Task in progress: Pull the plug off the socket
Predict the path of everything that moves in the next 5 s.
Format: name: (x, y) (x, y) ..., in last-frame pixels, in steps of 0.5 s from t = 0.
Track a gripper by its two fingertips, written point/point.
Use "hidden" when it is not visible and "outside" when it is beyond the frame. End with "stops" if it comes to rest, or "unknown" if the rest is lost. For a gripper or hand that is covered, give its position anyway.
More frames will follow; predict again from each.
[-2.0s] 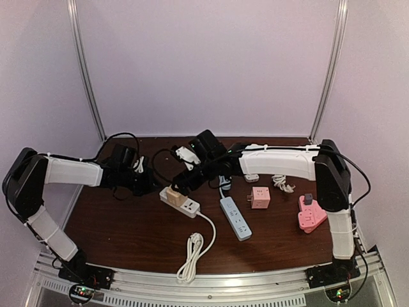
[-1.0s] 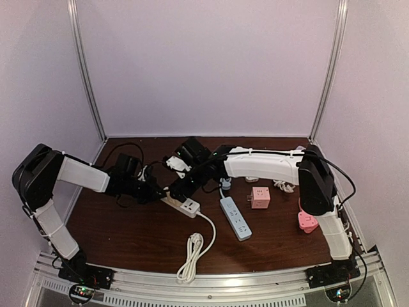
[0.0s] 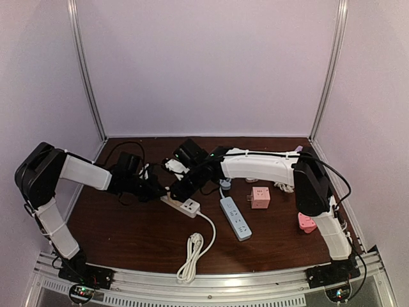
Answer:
beige cube adapter: (176, 196) (177, 193) (179, 180) (191, 177) (198, 179) (199, 181) (200, 183) (201, 184) (204, 185) (207, 185) (209, 184)
robot's left gripper: (167, 193)/(167, 193) (167, 193)/(167, 193) (170, 192)/(171, 192) (171, 191)/(171, 191) (169, 183)/(169, 183) (164, 174)/(164, 174) stops
robot's right gripper: (174, 196)/(184, 187) (174, 197)/(184, 187) (173, 182)/(184, 173) (190, 174)/(202, 168) (200, 180)/(212, 178) (196, 178)/(207, 179) (197, 181)/(208, 183) (198, 181)/(208, 184) (199, 182)/(212, 185) (202, 182)/(217, 184) (207, 176)/(225, 175)

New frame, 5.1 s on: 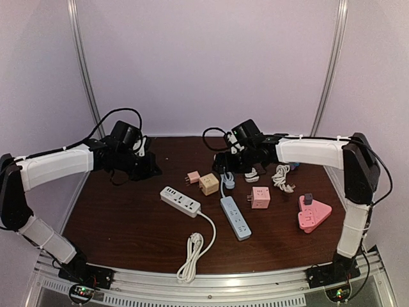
pink triangular power strip: (313, 213) (313, 213) (313, 213) (313, 213) (310, 213) (305, 213) (283, 219) (275, 220) (270, 219) (265, 219) (263, 220)
small dark grey plug: (308, 199) (308, 199) (308, 199) (308, 199) (305, 199) (299, 199) (277, 204) (271, 206) (268, 206) (263, 206) (261, 207)
flat pink square adapter: (306, 219) (306, 219) (306, 219) (306, 219) (304, 220) (298, 222) (277, 231) (269, 233) (262, 232) (257, 232) (256, 234)
robot's left gripper: (161, 173)/(161, 173) (167, 173)/(167, 173) (169, 174)/(169, 174) (170, 174)/(170, 174) (170, 174)/(170, 174) (173, 175)/(173, 175) (185, 179)/(185, 179) (220, 207)/(220, 207) (243, 211)/(247, 210) (246, 212)/(253, 210) (247, 209)/(255, 209)
robot's right gripper: (213, 169)/(232, 168) (257, 177)/(278, 177) (298, 190)/(317, 191) (301, 195)/(315, 195) (303, 197)/(310, 197) (295, 197)/(303, 197) (273, 204)/(280, 203) (267, 206)/(275, 206) (266, 205)/(273, 206) (260, 205)/(267, 206) (260, 206)/(266, 207)

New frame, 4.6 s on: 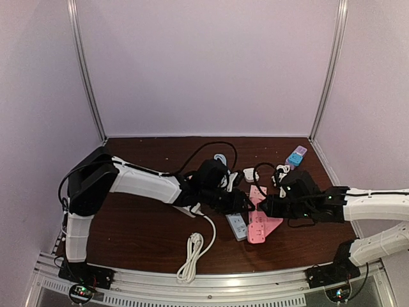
small dark grey plug: (261, 206) (261, 207) (262, 207) (264, 208) (266, 209) (268, 210) (271, 208) (281, 199) (285, 201) (283, 205) (282, 207)
robot's left gripper: (247, 210)/(254, 209) (247, 209)/(256, 209) (251, 206)/(256, 206) (252, 205)/(257, 205) (255, 207)/(260, 207) (255, 208)/(260, 208) (252, 208)/(257, 208) (251, 209)/(257, 208) (251, 209)/(256, 208) (247, 209)/(253, 208) (240, 206)/(245, 205)
robot's right gripper: (260, 205)/(267, 206) (260, 206)/(267, 207) (261, 206)/(267, 207) (262, 207)/(269, 207) (266, 209)/(273, 209) (267, 210)/(274, 210) (268, 207)/(275, 208) (285, 190)/(291, 193) (286, 200)/(290, 204) (283, 202)/(287, 205) (279, 202)/(290, 210)

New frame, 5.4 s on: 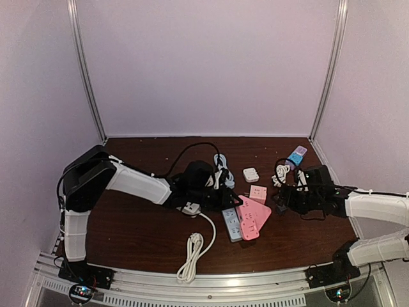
robot's right gripper: (271, 197)/(286, 203) (248, 222)/(269, 219) (235, 235)/(259, 226) (245, 232)/(266, 223) (248, 227)/(267, 219) (239, 231)/(260, 221) (248, 226)/(263, 219) (254, 225)/(266, 220) (253, 223)/(260, 221) (256, 221)/(260, 220) (257, 221)/(261, 219)

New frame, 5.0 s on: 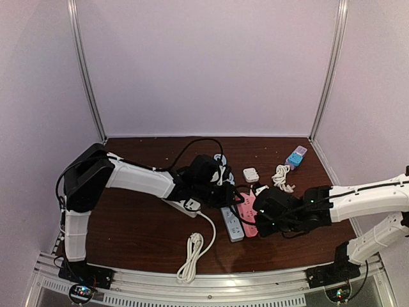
pink triangular power strip: (252, 213) (253, 213) (249, 205) (192, 192) (137, 181) (128, 185) (126, 184) (129, 177) (131, 172) (133, 173) (135, 174)
flat pink square adapter: hidden (271, 216) (283, 202) (272, 211) (261, 220) (263, 223) stops
robot's left gripper: (235, 203)/(241, 201) (237, 201)/(243, 200) (234, 193)/(240, 192) (198, 169)/(206, 169) (127, 166)/(135, 166) (120, 171)/(128, 172) (125, 171)/(132, 174) (133, 163)/(139, 166) (136, 161)/(143, 164) (141, 169)/(150, 173) (143, 173)/(155, 178)
robot's right gripper: (257, 220)/(261, 218) (263, 213)/(267, 211) (281, 197)/(285, 197) (272, 205)/(276, 206) (259, 215)/(263, 216) (262, 217)/(267, 219) (263, 217)/(278, 221) (259, 201)/(277, 206) (259, 201)/(277, 205) (259, 201)/(278, 205) (260, 193)/(279, 198)

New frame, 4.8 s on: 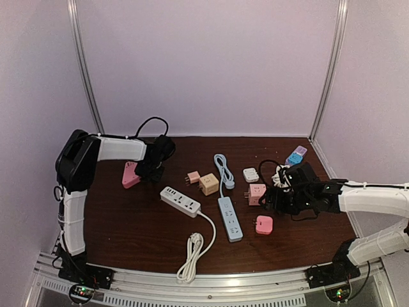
small dark grey plug: (281, 208) (281, 208) (281, 208) (281, 208) (281, 208) (280, 210) (283, 222) (289, 233) stops
purple power strip with blue adapter: (296, 157) (296, 157) (296, 157) (296, 158) (296, 158) (293, 161) (278, 164) (261, 174) (240, 190) (236, 193) (234, 195)
robot's left gripper: (143, 174)/(152, 178) (145, 170)/(164, 175) (150, 169)/(171, 172) (149, 166)/(171, 168) (150, 168)/(172, 169) (162, 178)/(181, 172) (173, 176)/(189, 166) (187, 180)/(202, 169) (205, 182)/(217, 171) (215, 185)/(227, 177) (221, 183)/(227, 178)
robot's right gripper: (260, 201)/(278, 205) (270, 172)/(289, 180) (293, 146)/(309, 157) (297, 145)/(311, 153) (293, 154)/(304, 160) (287, 157)/(297, 161) (275, 151)/(287, 152) (251, 170)/(263, 168) (230, 191)/(240, 186) (227, 193)/(237, 187) (225, 195)/(235, 190)

